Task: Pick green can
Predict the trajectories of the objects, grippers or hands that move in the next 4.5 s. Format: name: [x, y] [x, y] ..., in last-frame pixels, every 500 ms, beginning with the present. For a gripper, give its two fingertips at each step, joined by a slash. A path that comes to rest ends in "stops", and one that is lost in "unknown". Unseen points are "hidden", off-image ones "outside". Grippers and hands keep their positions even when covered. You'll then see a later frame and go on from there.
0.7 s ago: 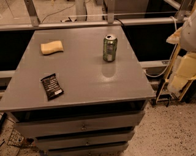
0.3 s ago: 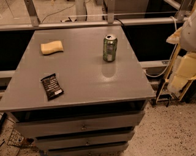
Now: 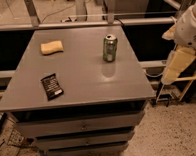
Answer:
green soda can: [110, 48] [110, 48] [110, 48] [110, 48] [110, 48] [110, 48] [109, 49] [107, 50] [105, 52] [105, 50]
robot gripper: [165, 82]/[163, 37] [148, 71]/[154, 34] [141, 67]/[151, 33] [129, 63]/[136, 31] [119, 61]/[129, 31] [110, 59]/[124, 32] [106, 56]/[118, 34] [103, 53]/[112, 36] [100, 51]/[106, 39] [99, 49]/[106, 37]

